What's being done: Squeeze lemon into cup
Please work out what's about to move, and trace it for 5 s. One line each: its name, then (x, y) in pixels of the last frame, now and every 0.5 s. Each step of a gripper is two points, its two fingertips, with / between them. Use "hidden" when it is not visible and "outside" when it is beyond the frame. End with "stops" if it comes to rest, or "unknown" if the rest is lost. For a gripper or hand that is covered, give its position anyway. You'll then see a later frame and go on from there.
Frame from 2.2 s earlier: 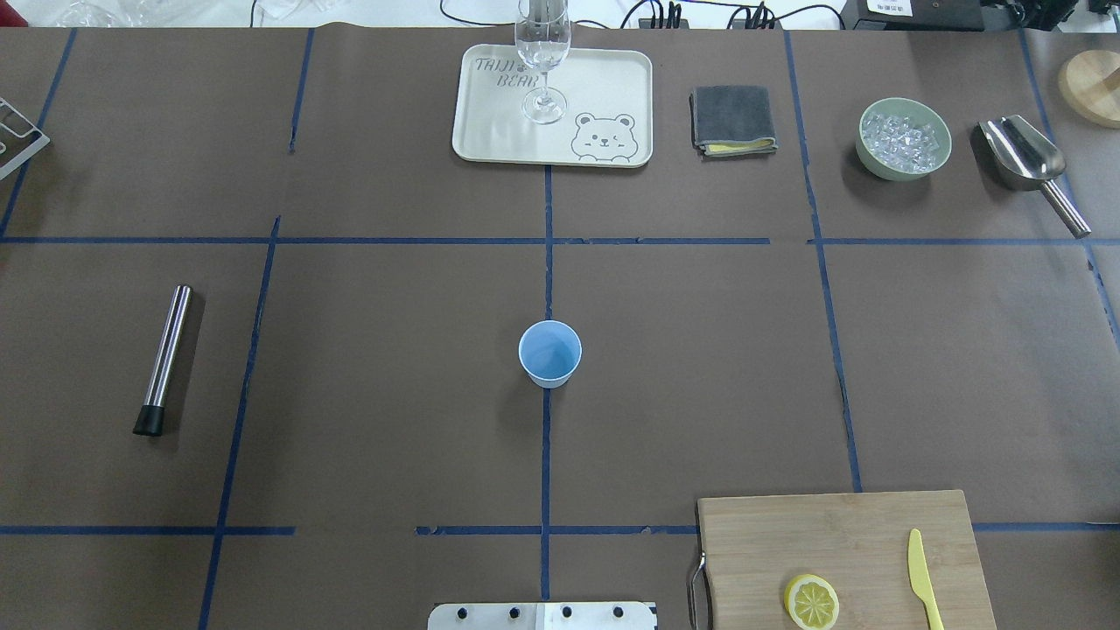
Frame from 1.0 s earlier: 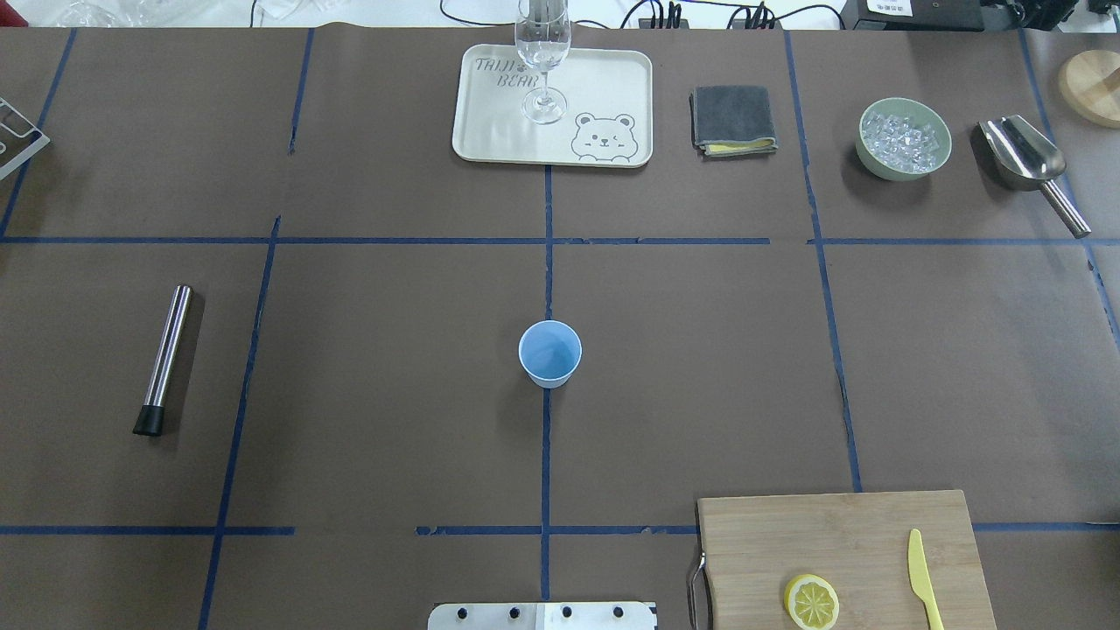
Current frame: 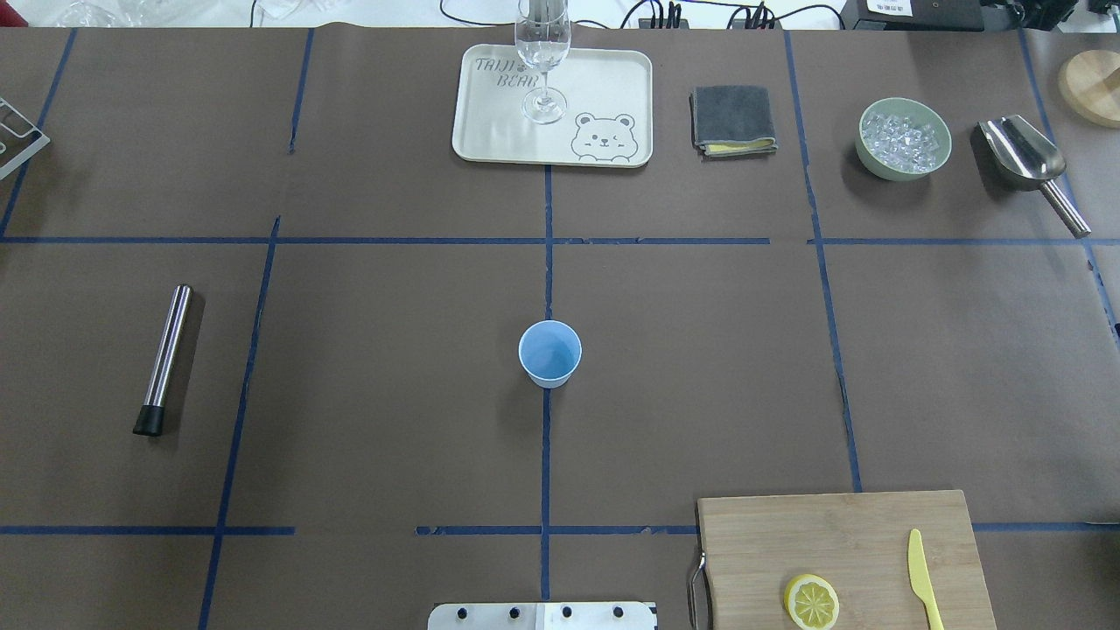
robot's right gripper: (1116, 337)/outside (988, 398)/(1047, 393) (884, 482)/(948, 476) (818, 559)/(890, 558) (771, 594)/(847, 599) (774, 591)/(848, 597) (783, 591)/(855, 597) (784, 595)/(852, 601) (787, 598)/(849, 604) (788, 598)/(848, 605) (790, 596)/(839, 602)

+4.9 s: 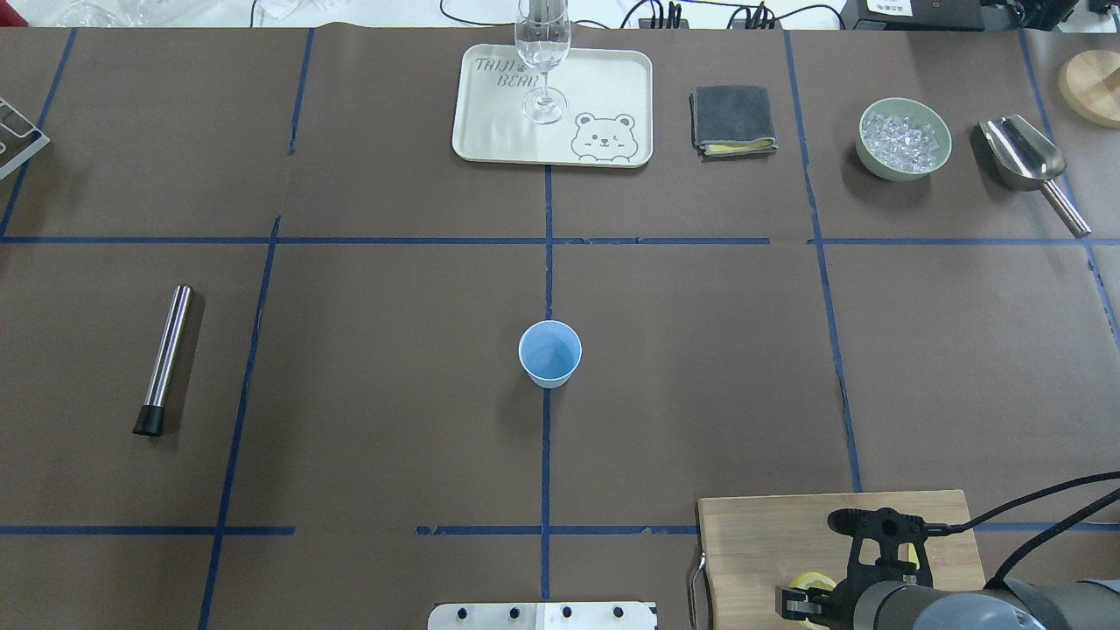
lemon slice: (814, 600) (817, 598) (824, 595) (832, 592) (819, 572) (770, 526) (652, 440) (591, 393) (567, 372) (546, 354) (548, 355)
lemon slice: (809, 598) (809, 595) (801, 592) (788, 589) (784, 588) (784, 588) hidden hidden hidden (784, 588) (784, 588)
robot's right gripper: (791, 597)/(840, 603) (791, 594)/(838, 600) (804, 591)/(832, 595) (818, 590)/(834, 592) (813, 577)/(827, 579) (754, 532)/(767, 535) (633, 437)/(646, 442) (547, 350)/(561, 357) (528, 340)/(547, 349) (534, 344)/(561, 358) (534, 345)/(568, 362)

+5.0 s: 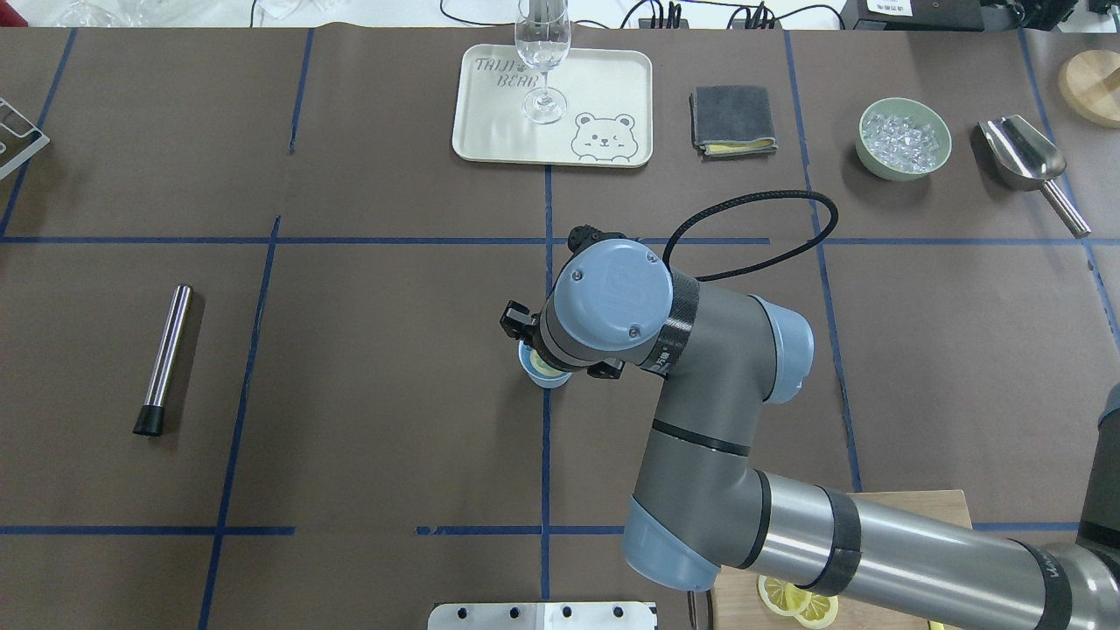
steel muddler with black tip: (165, 360) (165, 360) (165, 360) (165, 360) (165, 360) (165, 360) (165, 360) (165, 360) (165, 360) (166, 360) (183, 340)
robot's left gripper: outside outside outside outside outside (44, 292)/(106, 290) (136, 316)/(191, 315) (155, 322)/(205, 323) (158, 326)/(199, 327) (170, 328)/(189, 328) (190, 301)/(210, 303)
robot's right gripper: (534, 345)/(568, 362) (533, 344)/(575, 364) (530, 344)/(586, 370) (627, 344)/(697, 376) (763, 333)/(837, 354) (840, 322)/(916, 333) (855, 326)/(931, 334) (857, 334)/(929, 342) (852, 337)/(923, 346) stops

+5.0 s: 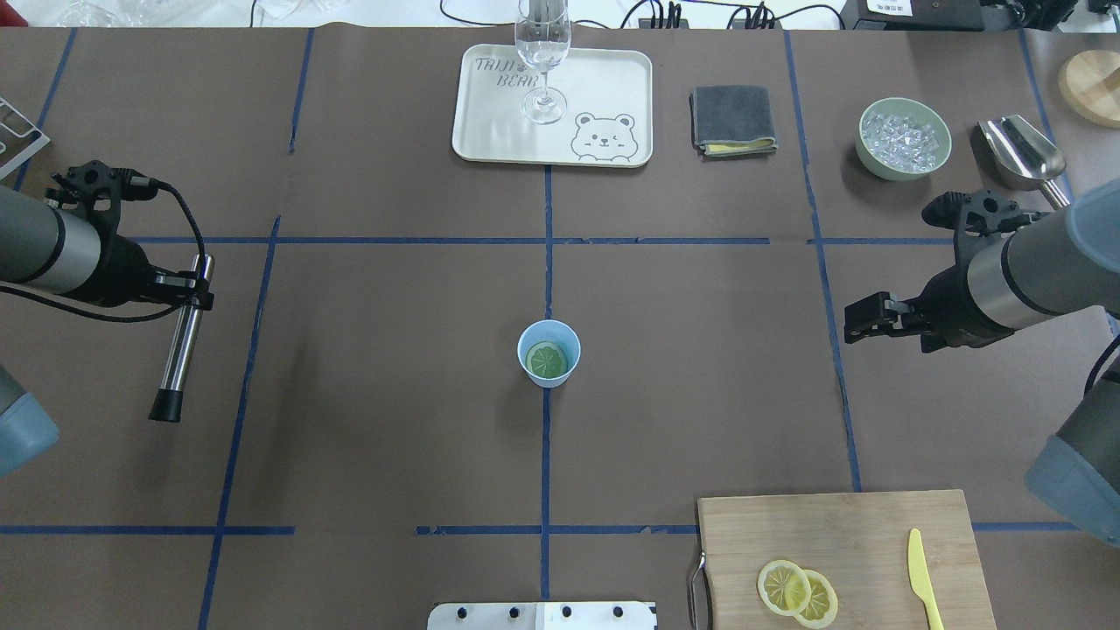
steel muddler with black tip: (184, 340) (229, 277) (365, 211) (486, 225) (533, 237) (539, 257) (540, 272) (540, 278) (548, 296) (556, 310) (561, 302)
robot's left gripper: (191, 300)/(210, 302) (229, 233)/(251, 236) (381, 168)/(404, 174) (496, 180)/(518, 188) (534, 200)/(555, 205) (527, 217)/(548, 222) (533, 238)/(554, 243) (532, 241)/(553, 246) (540, 267)/(561, 273) (548, 286)/(570, 293) (556, 279)/(579, 287)
robot's right gripper: (848, 337)/(919, 345) (850, 335)/(921, 343) (858, 332)/(929, 340) (869, 327)/(940, 337) stops

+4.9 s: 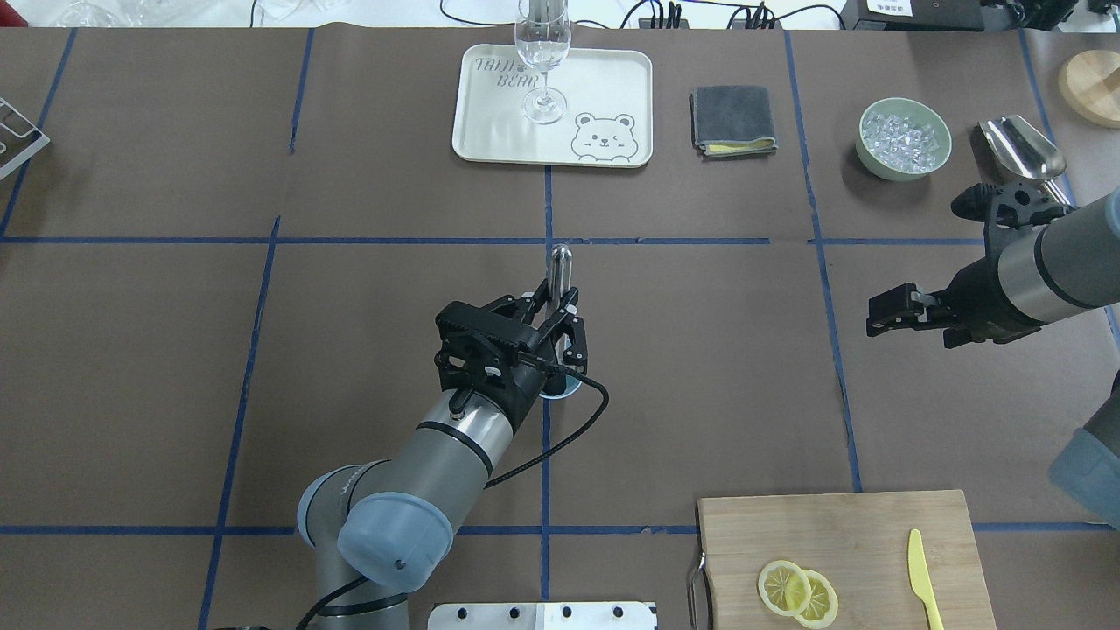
steel muddler with black tip: (558, 311) (565, 273) (535, 238) (381, 276) (218, 310) (135, 334) (124, 353) (122, 362) (130, 365) stops
robot's left gripper: (551, 285)/(573, 292) (567, 236)/(591, 246) (538, 197)/(560, 210) (408, 223)/(426, 236) (209, 252)/(227, 261) (138, 309)/(158, 312) (128, 324)/(148, 325) (125, 327)/(146, 327) (134, 328)/(154, 329) (143, 335)/(163, 336) (144, 335)/(164, 336)
robot's right gripper: (870, 330)/(942, 340) (870, 329)/(941, 340) (871, 330)/(942, 340) (872, 330)/(943, 341) (872, 330)/(943, 341) (873, 330)/(944, 341) (902, 328)/(975, 339) (994, 311)/(1068, 318) (1010, 310)/(1083, 316) stops

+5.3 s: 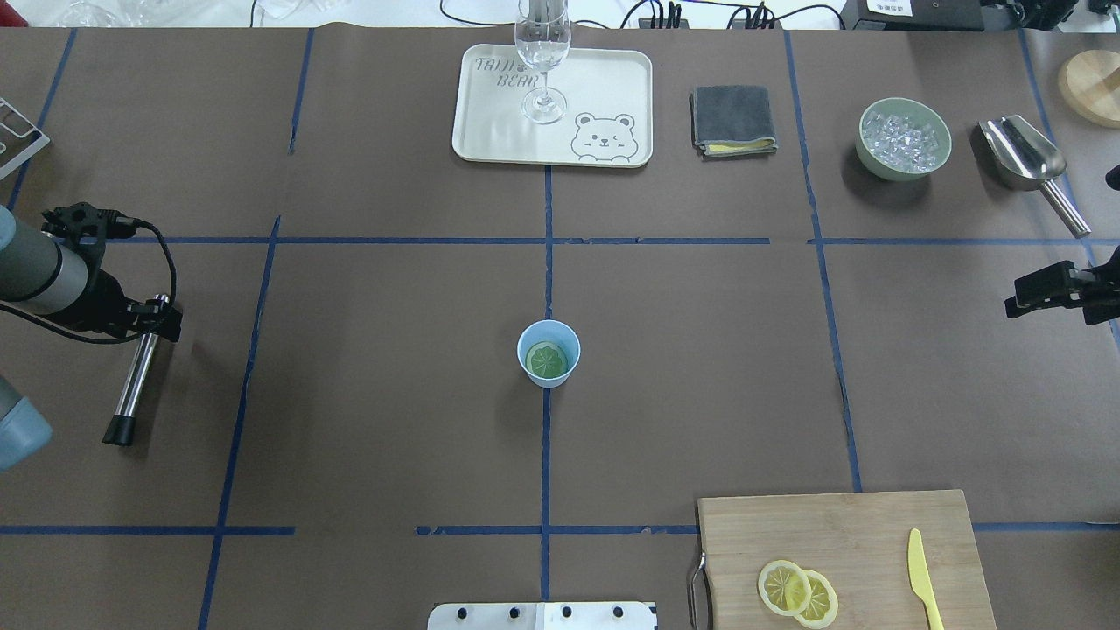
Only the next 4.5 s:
robot's left gripper: (132, 333)/(174, 335) (94, 291)/(158, 302) outside outside outside outside outside outside outside outside
robot's right gripper: (1011, 311)/(1084, 317) (1031, 307)/(1105, 314) outside outside outside outside outside stops

